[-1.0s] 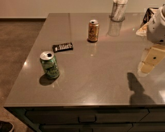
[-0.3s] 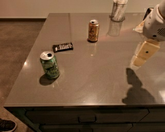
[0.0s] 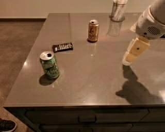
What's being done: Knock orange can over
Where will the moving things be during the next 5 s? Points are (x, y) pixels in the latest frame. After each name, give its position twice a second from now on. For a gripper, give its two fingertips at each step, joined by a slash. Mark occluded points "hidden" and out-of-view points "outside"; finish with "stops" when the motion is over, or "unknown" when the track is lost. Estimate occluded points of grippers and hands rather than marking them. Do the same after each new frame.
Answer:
orange can: (94, 31) (94, 31) (94, 31) (94, 31) (94, 31) (94, 31) (93, 31) (97, 30) (101, 33) (108, 40) (115, 46)
robot gripper: (125, 63)/(131, 29) (110, 55)/(124, 28) (99, 48)/(116, 26) (95, 43)/(112, 24) (90, 38)/(106, 22) (87, 34)/(100, 23) (88, 30)/(93, 25) (91, 30)/(96, 24) (96, 34)/(100, 28) (103, 41)/(106, 34) (109, 49)/(112, 41)

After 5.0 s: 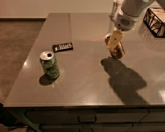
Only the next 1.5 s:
orange can: (115, 46) (116, 51) (114, 54) (113, 54)
robot gripper: (109, 49)/(112, 41) (110, 54)/(113, 46) (109, 58)/(111, 50) (108, 59)/(110, 51)

